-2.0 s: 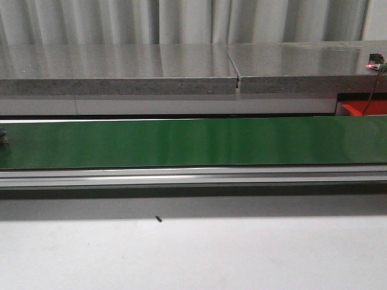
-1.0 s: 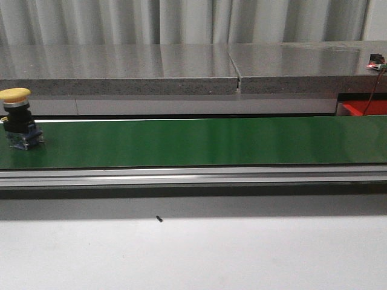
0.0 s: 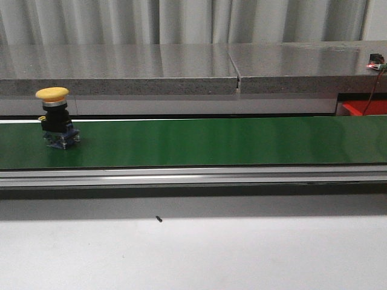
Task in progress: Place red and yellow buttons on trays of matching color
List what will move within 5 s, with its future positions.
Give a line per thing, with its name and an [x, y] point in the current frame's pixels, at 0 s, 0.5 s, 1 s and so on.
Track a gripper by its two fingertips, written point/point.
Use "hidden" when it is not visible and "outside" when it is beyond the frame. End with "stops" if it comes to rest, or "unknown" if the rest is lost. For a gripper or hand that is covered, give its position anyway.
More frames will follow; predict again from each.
yellow push button: [57, 118] [78, 118] [98, 118] [118, 118] [137, 117] [157, 117] [177, 116] [197, 116] [217, 116] [246, 112] [313, 95]
red push button: hidden hidden hidden hidden hidden hidden hidden [14, 124] [34, 123] [54, 123] [74, 122]
robot's right gripper: outside outside outside outside outside outside outside [355, 6]/[355, 6] [249, 49]/[288, 56] [227, 96]/[266, 99] [241, 91]/[262, 93]

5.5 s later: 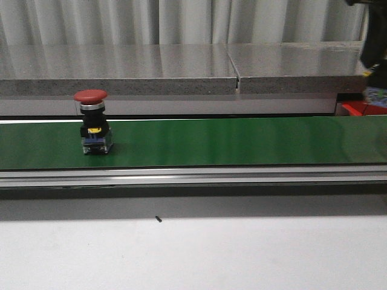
red push button: [94, 122] [116, 121] [138, 121] [159, 121] [179, 120] [200, 120] [222, 120] [244, 119] [266, 119] [281, 118] [318, 91]
robot's right gripper: [381, 59]/outside outside outside outside outside outside [381, 46]/outside [312, 78]/[358, 78] [276, 101]/[317, 98] [275, 105]/[297, 104] [299, 80]/[321, 80]

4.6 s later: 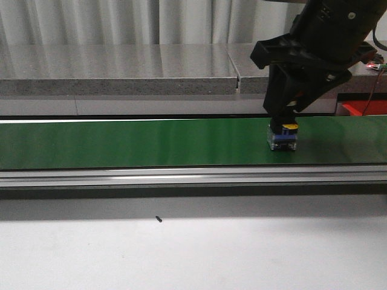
red push button: [284, 118] [326, 84] hidden hidden hidden hidden [385, 105] stops
robot's right gripper: [275, 105]/[297, 104] [320, 72]/[343, 72] outside outside [385, 101]/outside [376, 100]/outside outside outside outside outside outside

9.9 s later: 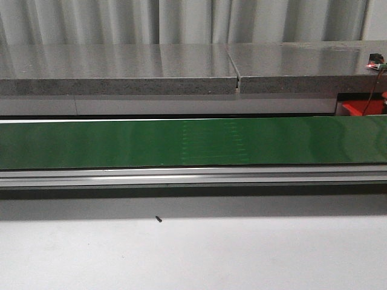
yellow push button: hidden hidden hidden hidden hidden [2, 136] [8, 131] [23, 127] [44, 126] [67, 126] [90, 126]

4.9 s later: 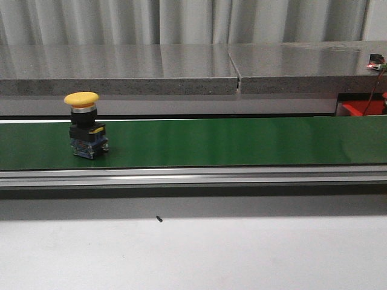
yellow push button: [86, 126] [105, 125] [123, 125] [143, 124] [163, 124] [187, 124] [210, 123] [240, 119] [301, 97] [362, 75] hidden
red push button: hidden hidden hidden hidden [1, 143] [5, 126] [25, 125] [44, 123] [65, 123] [85, 123] [106, 123]
robot's right gripper: outside outside outside outside outside [366, 36]/[379, 36] [251, 72]/[293, 69] [218, 109]/[253, 102] [230, 109]/[250, 105] [342, 65]/[370, 63] outside

